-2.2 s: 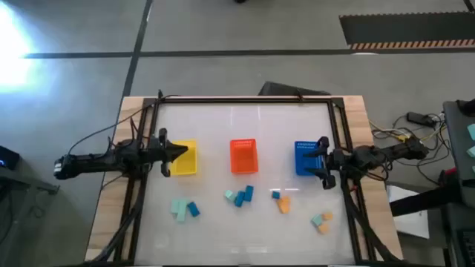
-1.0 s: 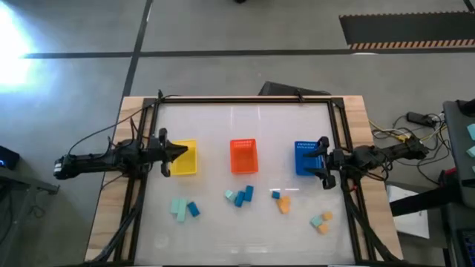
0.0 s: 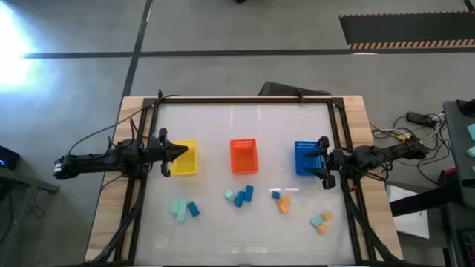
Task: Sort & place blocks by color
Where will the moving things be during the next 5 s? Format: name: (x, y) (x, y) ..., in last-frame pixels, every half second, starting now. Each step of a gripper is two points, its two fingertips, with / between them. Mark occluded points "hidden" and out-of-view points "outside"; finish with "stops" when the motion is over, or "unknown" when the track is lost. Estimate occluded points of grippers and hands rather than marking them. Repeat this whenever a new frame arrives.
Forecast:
robot's left gripper: (188, 149)/(188, 150) (188, 149)/(188, 150) (188, 149)/(188, 150) (186, 145)/(186, 145) (183, 142)/(183, 142) (181, 140)/(181, 141) (176, 132)/(176, 133) (182, 138)/(182, 138) stops
robot's right gripper: (301, 170)/(299, 159) (301, 170)/(299, 159) (301, 169)/(300, 158) (302, 169)/(300, 158) (304, 159)/(303, 149) (303, 151)/(305, 141) (309, 136)/(313, 128) (305, 142)/(308, 133) (294, 142)/(298, 131) (277, 149)/(281, 138) (265, 160)/(268, 148)

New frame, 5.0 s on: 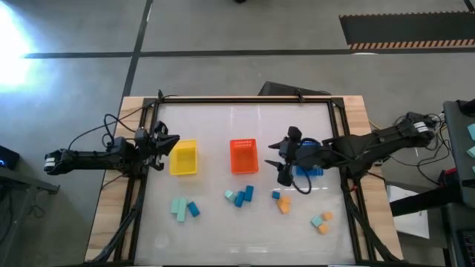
blue rectangular block: (249, 193) (249, 193) (249, 193) (249, 193) (249, 193) hidden hidden hidden hidden (239, 165) (242, 157)
robot's right gripper: (265, 160)/(268, 148) (258, 176)/(257, 166) (254, 182)/(251, 176) (253, 185)/(245, 178) (255, 193)/(246, 187) (255, 192)/(246, 187) (255, 193)/(249, 189) (256, 192)/(252, 189) (258, 191)/(254, 187) (245, 177)/(244, 171) (256, 158)/(257, 153)

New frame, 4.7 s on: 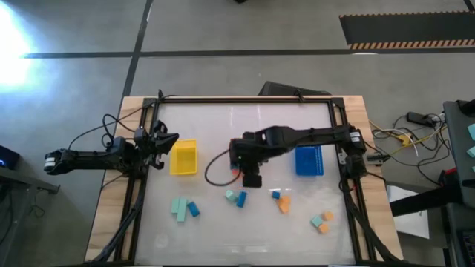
blue rectangular block: (239, 165) (243, 152) stops
robot's left gripper: (182, 137)/(182, 137) (182, 136)/(182, 137) (182, 136)/(182, 137) (182, 136)/(182, 137) (182, 136)/(182, 137) (184, 137)/(183, 137) (192, 135)/(192, 136) (208, 160)/(208, 160) (206, 190)/(206, 190) (178, 208)/(178, 208) (176, 208)/(176, 208)
robot's right gripper: (244, 168)/(244, 162) (253, 154)/(254, 149) (249, 153)/(249, 148) (246, 154)/(247, 149) (246, 155)/(247, 147) (245, 161)/(245, 153) (244, 174)/(242, 167) (258, 166)/(257, 161) (263, 164)/(262, 161) stops

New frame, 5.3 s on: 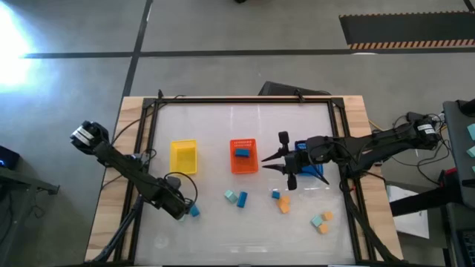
robot's left gripper: (173, 206)/(177, 207) (168, 203)/(175, 205) (163, 201)/(170, 204) (166, 203)/(173, 206) (166, 204)/(174, 206) (164, 201)/(175, 205) (168, 200)/(172, 201) (172, 204)/(177, 206) (169, 200)/(174, 202) (170, 199)/(176, 201) (190, 182)/(195, 185)

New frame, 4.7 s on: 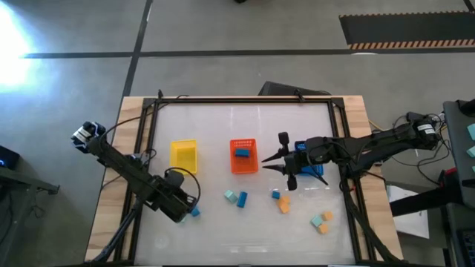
robot's left gripper: (178, 197)/(183, 199) (188, 170)/(193, 173) (179, 152)/(184, 155) (183, 153)/(188, 156) (181, 152)/(190, 157) (210, 149)/(217, 157) (233, 172)/(232, 186) (220, 161)/(221, 174) (215, 159)/(216, 172) stops
robot's right gripper: (263, 166)/(262, 163) (263, 166)/(262, 163) (266, 166)/(266, 163) (268, 166)/(268, 162) (268, 166)/(268, 162) (269, 167)/(268, 164) (267, 168)/(267, 165) (265, 171)/(265, 167) (257, 173)/(257, 170) (274, 185)/(275, 183) (284, 203)/(288, 198)

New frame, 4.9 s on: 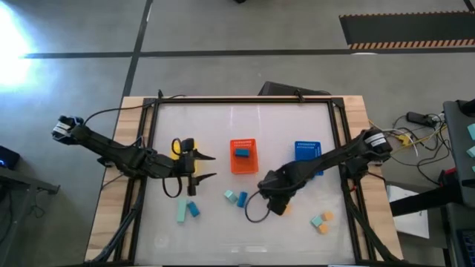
small orange block: (284, 208) hidden hidden hidden hidden hidden hidden (309, 154) (308, 155) hidden hidden
robot's right gripper: (282, 199)/(285, 195) (285, 210)/(295, 202) (279, 214)/(288, 206) (279, 213)/(286, 208) (281, 212)/(285, 209) (295, 188)/(299, 185) (303, 152)/(307, 149) (307, 156)/(311, 152) (302, 155)/(308, 150) (286, 150)/(291, 146) (249, 170)/(250, 164)

